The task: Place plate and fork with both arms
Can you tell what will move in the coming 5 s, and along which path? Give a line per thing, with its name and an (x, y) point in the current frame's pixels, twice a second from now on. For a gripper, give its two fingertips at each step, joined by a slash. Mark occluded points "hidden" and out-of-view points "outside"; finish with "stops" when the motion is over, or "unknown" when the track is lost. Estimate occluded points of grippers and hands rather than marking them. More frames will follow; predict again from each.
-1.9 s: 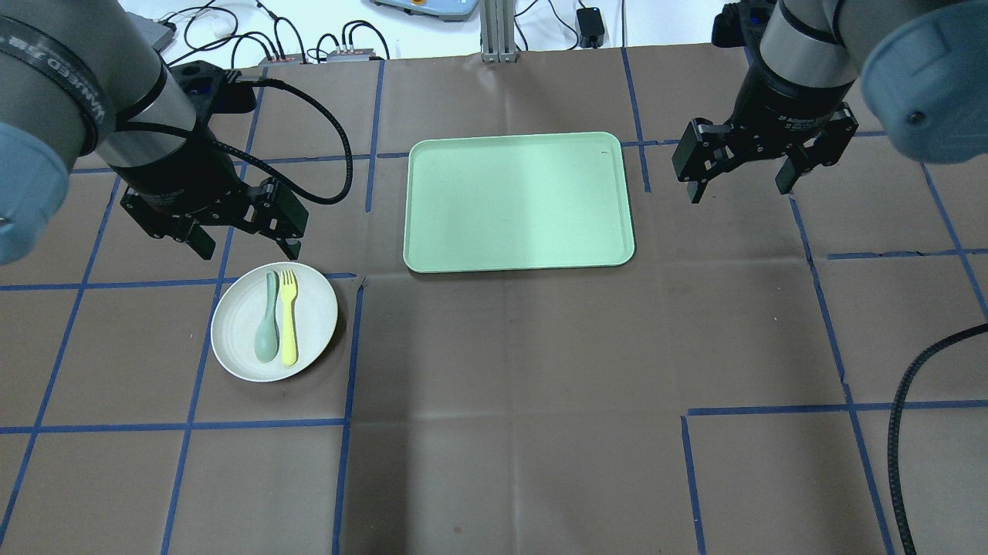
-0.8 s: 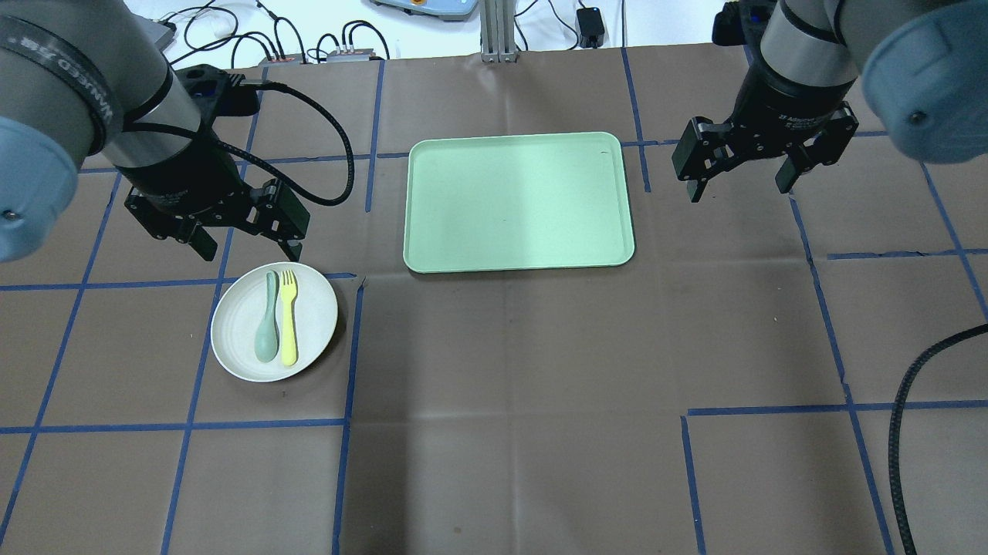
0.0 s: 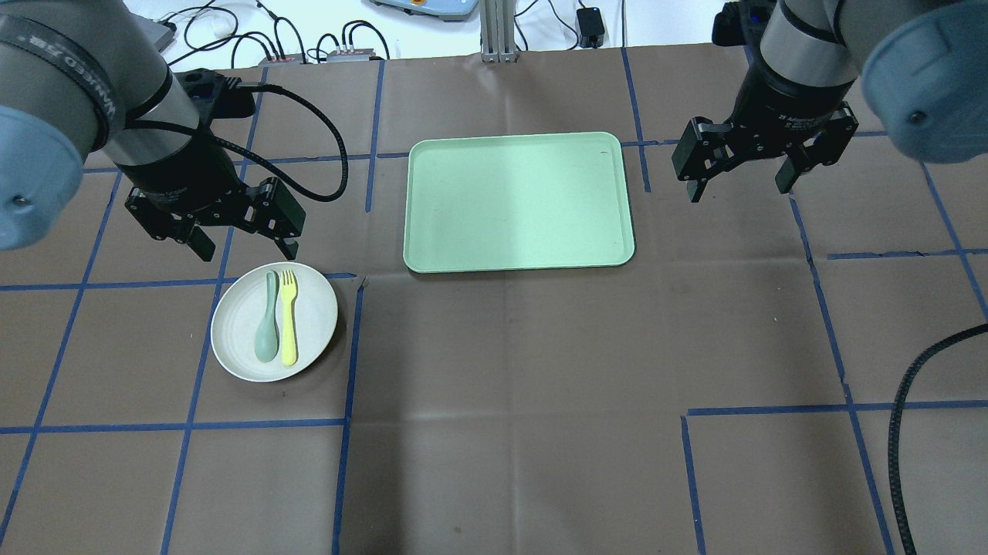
white round plate: (273, 322) (273, 322) (273, 322) (273, 322) (273, 322) (273, 322) (273, 322) (273, 322) (273, 322) (281, 300) (280, 294)
yellow fork: (289, 318) (289, 318) (289, 318) (289, 318) (289, 318) (289, 318) (289, 318) (289, 318) (289, 318) (299, 291) (298, 286)
grey-green spoon: (267, 319) (267, 319) (267, 319) (267, 319) (267, 319) (267, 319) (267, 319) (267, 319) (267, 319) (284, 298) (283, 293)
robot's left gripper: (215, 255)/(291, 253) (212, 247)/(279, 247) (188, 273)/(245, 273) (189, 285)/(239, 288) (185, 300)/(232, 301) (198, 309)/(240, 305) (205, 308)/(241, 304) (214, 307)/(238, 305) (224, 305)/(235, 303) (227, 301)/(229, 301) (225, 295)/(227, 295)

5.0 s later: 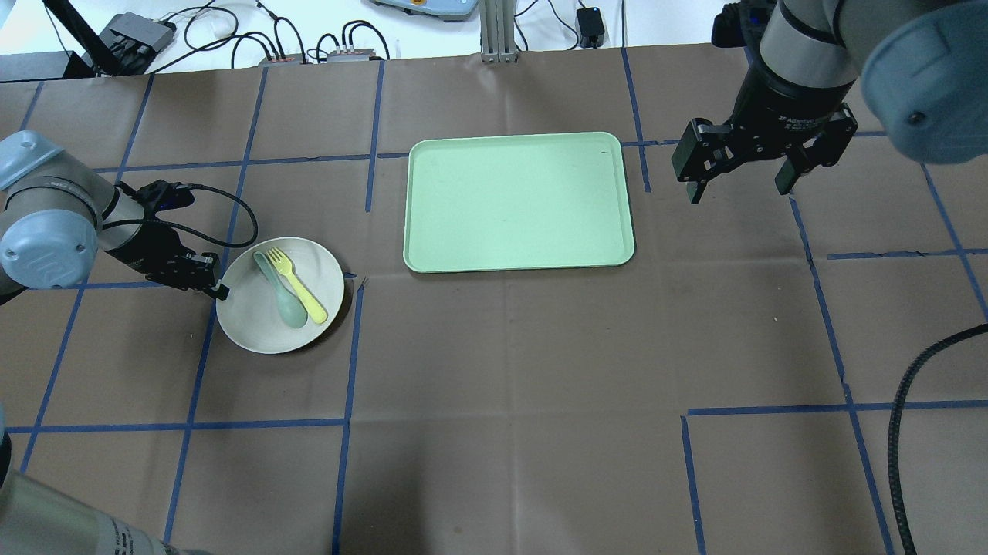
white round plate: (279, 294) (305, 267) (333, 239) (407, 220) (482, 201) (496, 199) (504, 195) (504, 202) stops
yellow fork: (298, 287) (322, 258) (348, 232) (421, 214) (495, 197) (509, 196) (518, 192) (517, 201) stops
grey-green spoon: (282, 293) (307, 265) (333, 239) (406, 220) (479, 201) (494, 199) (501, 195) (499, 202) stops
robot's left gripper: (225, 295)/(227, 295) (250, 270)/(252, 270) (304, 218)/(305, 218) (384, 185)/(386, 185) (433, 183)/(435, 183) (444, 187)/(446, 187) (451, 181)/(453, 181) (452, 180)/(454, 181) (454, 177)/(461, 181) (437, 162)/(465, 175) (388, 145)/(440, 158)

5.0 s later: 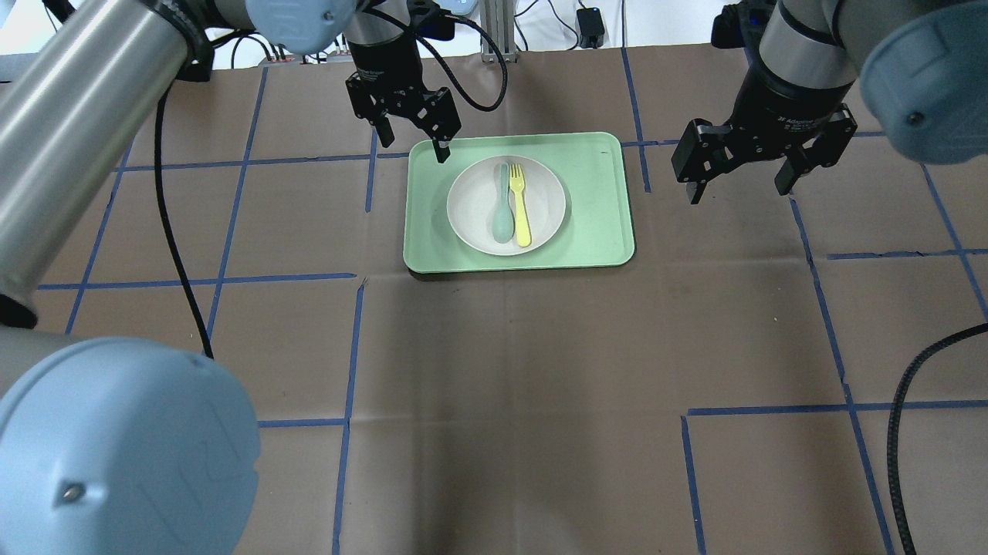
robot's left gripper: (389, 145)/(440, 158) (329, 154)/(399, 159) (267, 244)/(345, 247) (211, 289)/(293, 299) (194, 281)/(277, 290) (204, 247)/(285, 253) (202, 240)/(284, 245) (201, 242)/(283, 247) (204, 250)/(285, 256) stops
robot's right gripper: (695, 196)/(776, 188) (695, 195)/(776, 187) (687, 186)/(765, 179) (639, 161)/(715, 157) (565, 135)/(634, 132) (508, 145)/(571, 143) (501, 161)/(560, 161) (508, 180)/(549, 180) (510, 195)/(543, 195) (512, 198)/(542, 197) (513, 204)/(542, 203)

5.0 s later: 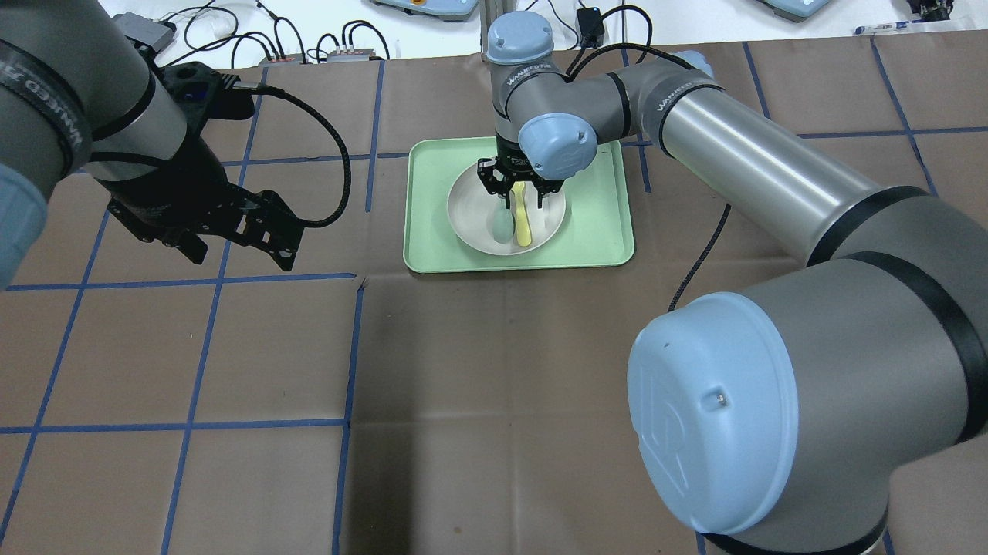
yellow fork: (519, 205) (519, 205) (519, 205) (521, 205) (522, 204) (522, 202) (522, 200) (531, 185) (559, 181) (589, 192) (601, 199)
robot's right gripper: (513, 204)/(542, 203) (514, 208)/(542, 208) (514, 210)/(542, 210) (516, 209)/(539, 209) (520, 209)/(534, 209) (521, 208)/(531, 208) (521, 203)/(531, 203) (530, 190)/(541, 190) (570, 182)/(581, 182) (595, 194)/(605, 195) (597, 203)/(607, 203)

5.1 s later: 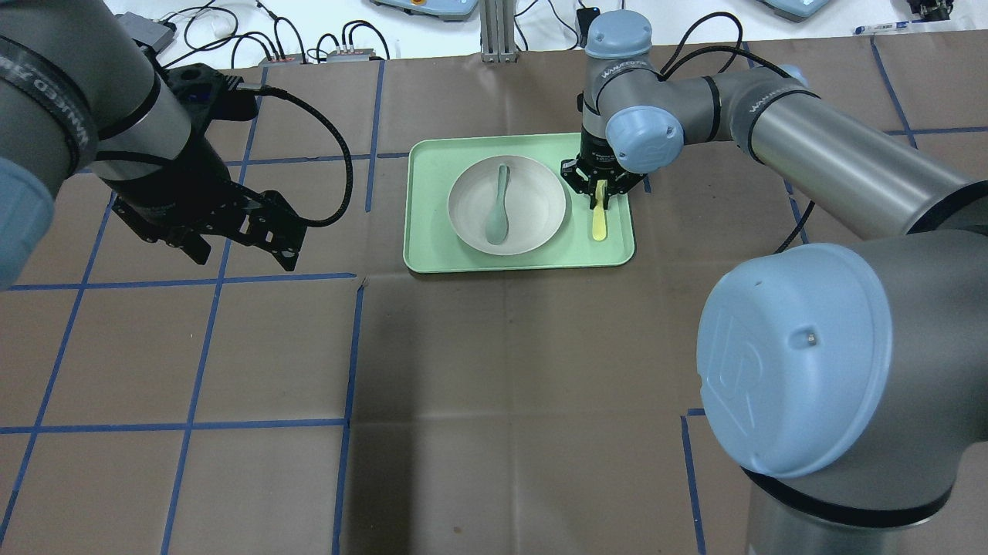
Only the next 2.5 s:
robot's right gripper: (597, 203)/(607, 203) (587, 194)/(617, 195) (584, 169)/(639, 170) (609, 162)/(676, 160) (670, 187)/(750, 183) (700, 224)/(784, 223)

